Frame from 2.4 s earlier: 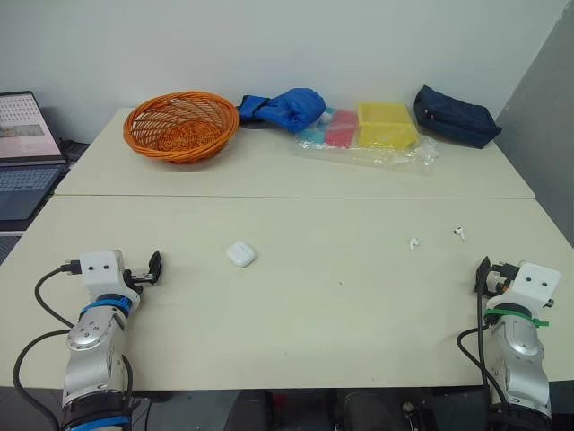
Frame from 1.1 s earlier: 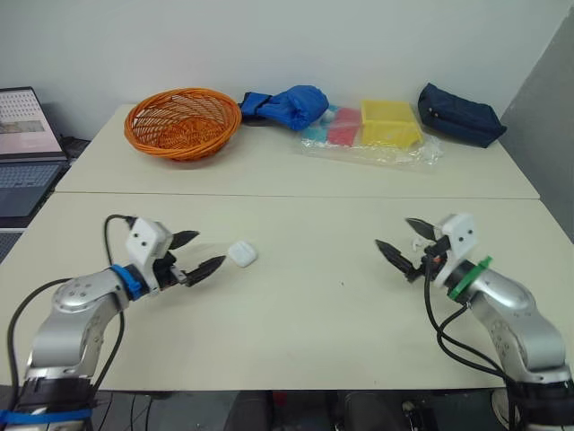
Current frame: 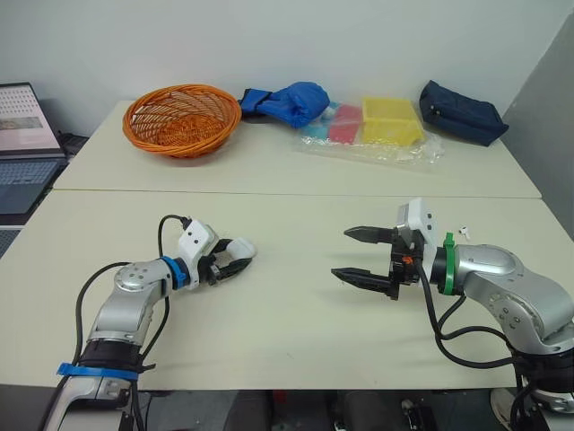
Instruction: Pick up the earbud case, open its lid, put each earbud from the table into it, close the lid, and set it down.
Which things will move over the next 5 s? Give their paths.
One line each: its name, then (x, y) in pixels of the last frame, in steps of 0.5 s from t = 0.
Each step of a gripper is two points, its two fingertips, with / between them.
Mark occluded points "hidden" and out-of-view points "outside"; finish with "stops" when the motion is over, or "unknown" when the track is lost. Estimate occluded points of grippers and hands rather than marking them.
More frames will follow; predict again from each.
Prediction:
white earbud case: (240, 250) (273, 227) (296, 214) (300, 212) (302, 210) (305, 211) (314, 215) (310, 221) (302, 222) (300, 219) (300, 218)
left gripper: (252, 259)/(233, 240) (280, 240)/(274, 211) (298, 231)/(300, 196) (299, 229)/(304, 194) (301, 226)/(306, 192) (301, 226)/(305, 192) (290, 228)/(296, 186) (290, 226)/(297, 196) (294, 229)/(301, 208) stops
right gripper: (331, 270)/(343, 233) (315, 241)/(329, 215) (295, 224)/(312, 204) (282, 226)/(302, 205) (286, 223)/(302, 209) (292, 222)/(304, 211) (303, 225)/(314, 213) (300, 230)/(311, 217) (294, 231)/(305, 218) stops

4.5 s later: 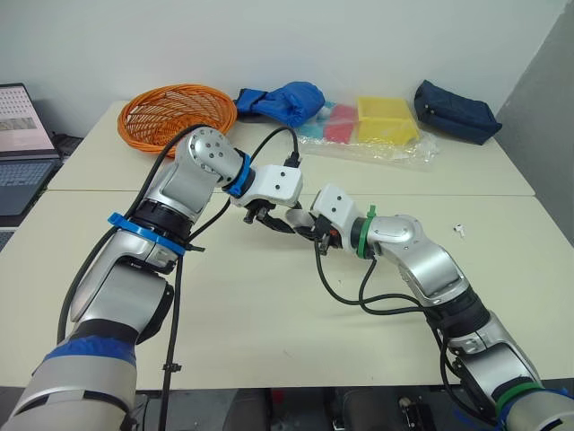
white earbud case: (300, 219) (300, 218) (300, 218) (301, 219) (300, 218) (302, 218) (301, 213) (314, 221) (317, 223) (300, 206) (283, 190)
left gripper: (295, 233)/(302, 211) (296, 230)/(300, 211) (300, 231)/(309, 205) (299, 228)/(307, 208) (298, 225)/(301, 209) (300, 225)/(300, 208) (303, 221)/(294, 208) (317, 233)/(307, 218) (320, 236)/(310, 222) (305, 219)/(294, 208) (290, 201)/(279, 193)
right gripper: (293, 229)/(304, 216) (293, 228)/(304, 215) (293, 228)/(304, 215) (293, 228)/(304, 215) (293, 228)/(304, 215) (294, 242)/(308, 210) (319, 237)/(333, 194) (313, 231)/(323, 187) (315, 212)/(329, 175) (348, 221)/(366, 198) (381, 230)/(403, 220)

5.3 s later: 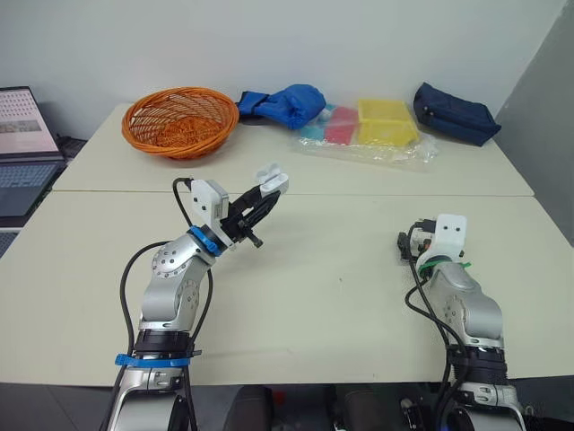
white earbud case: (273, 181) (274, 175) (277, 184) (278, 200) (275, 202) (277, 204) (277, 207) stops
white earbud: (413, 243) hidden (387, 238) (457, 297) (500, 312) (519, 318) (523, 321) (519, 319) (516, 317) stops
left gripper: (281, 190)/(269, 185) (283, 186)/(271, 180) (284, 195)/(273, 189) (285, 211)/(274, 204) (283, 213)/(271, 207) (284, 213)/(273, 207) (284, 217)/(273, 210) stops
right gripper: (401, 235)/(425, 233) (406, 239)/(414, 237) (380, 240)/(388, 235) (452, 303)/(455, 292) (496, 318)/(498, 307) (514, 325)/(515, 311) (520, 332)/(521, 311) (517, 331)/(520, 310) (512, 327)/(514, 308) (509, 327)/(510, 308) (510, 323)/(511, 312)

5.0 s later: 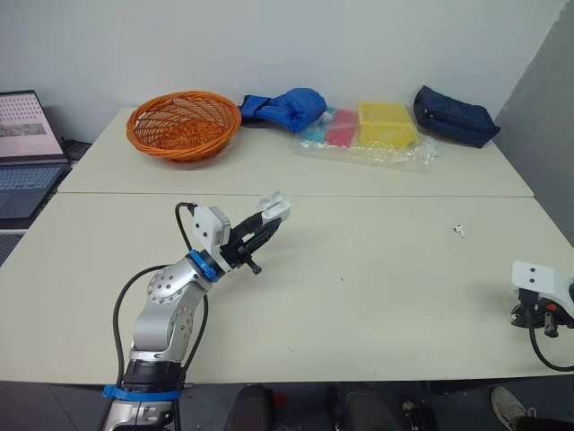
white earbud case: (274, 207) (281, 200) (288, 192) (295, 185) stops
white earbud: (514, 317) (440, 268) (366, 219) (292, 171) (291, 177) (288, 180) (288, 186) stops
left gripper: (282, 217)/(270, 211) (289, 210)/(277, 203) (296, 202)/(283, 195) (303, 195)/(290, 188) stops
right gripper: (510, 323)/(511, 312) (435, 273)/(439, 263) (359, 223)/(366, 214) (283, 172)/(293, 165) (284, 179)/(293, 172) (280, 182)/(291, 174) (290, 187)/(305, 177) (357, 194)/(372, 184) (404, 203)/(420, 194) (421, 214)/(440, 207) (437, 225)/(459, 220)

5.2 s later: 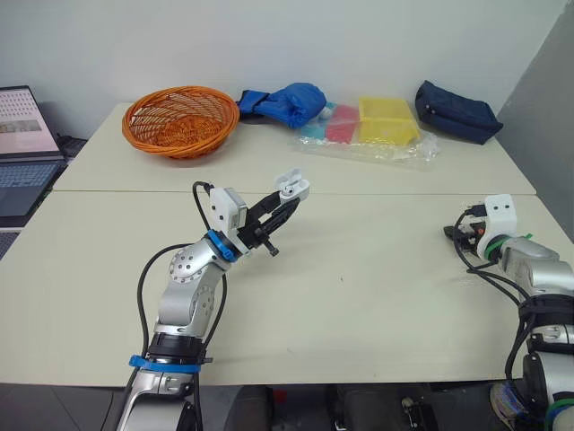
white earbud case: (292, 186) (292, 187) (292, 189) (293, 192) (293, 195) (293, 197) (292, 198) (291, 196) (293, 193) (297, 190) (299, 188)
white earbud: (288, 190) (288, 192) (287, 193) (288, 197) (288, 200) (288, 202) (288, 203) (286, 201) (289, 197) (292, 193) (294, 192)
white earbud: hidden hidden (456, 291) (494, 302) (523, 309) (528, 314) (526, 315) (503, 308) (436, 260) (360, 202) (312, 169)
left gripper: (300, 198)/(287, 190) (300, 199)/(287, 192) (300, 200)/(286, 193) (301, 203)/(287, 196) (301, 206)/(287, 199) (300, 209)/(287, 202) (300, 209)/(287, 202) (299, 207)/(286, 201) (301, 204)/(288, 198) (305, 200)/(291, 194) (307, 199)/(293, 192)
right gripper: (444, 229)/(467, 225) (447, 257)/(462, 251) (450, 285)/(456, 276) (488, 308)/(489, 297) (511, 317)/(513, 301) (515, 324)/(518, 304) (517, 324)/(518, 308) (498, 314)/(500, 303) (431, 264)/(435, 255) (353, 205)/(361, 197) (305, 171)/(314, 163)

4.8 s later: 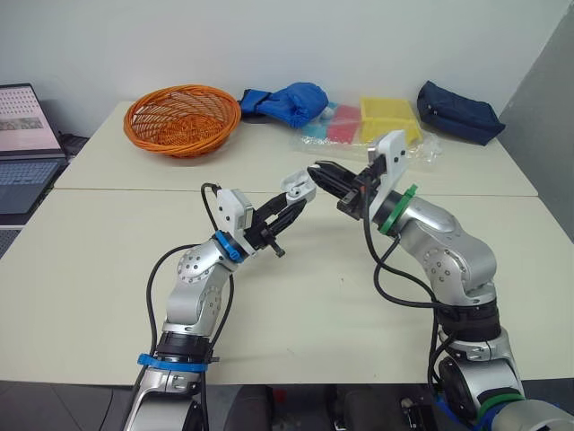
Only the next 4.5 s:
white earbud case: (299, 188) (299, 189) (299, 189) (300, 189) (304, 191) (310, 198) (312, 202) (309, 207) (294, 239) (293, 242)
white earbud: (294, 191) (295, 193) (295, 193) (296, 192) (300, 194) (304, 198) hidden hidden hidden hidden
white earbud: (314, 167) (309, 172) (306, 177) (307, 183) (312, 188) (317, 192) hidden hidden hidden hidden
left gripper: (307, 198)/(293, 192) (307, 200)/(293, 193) (307, 200)/(293, 193) (308, 200)/(294, 193) (311, 202)/(297, 195) (316, 208)/(302, 200) (317, 210)/(304, 201) (314, 214)/(300, 206) (298, 242)/(288, 236) (298, 242)/(290, 237)
right gripper: (307, 169)/(316, 162) (302, 174)/(311, 166) (299, 178)/(308, 169) (305, 169)/(317, 158) (319, 159)/(330, 150) (317, 168)/(322, 164) (305, 180)/(309, 175) (321, 194)/(327, 181) (347, 256)/(359, 212) (343, 276)/(352, 232)

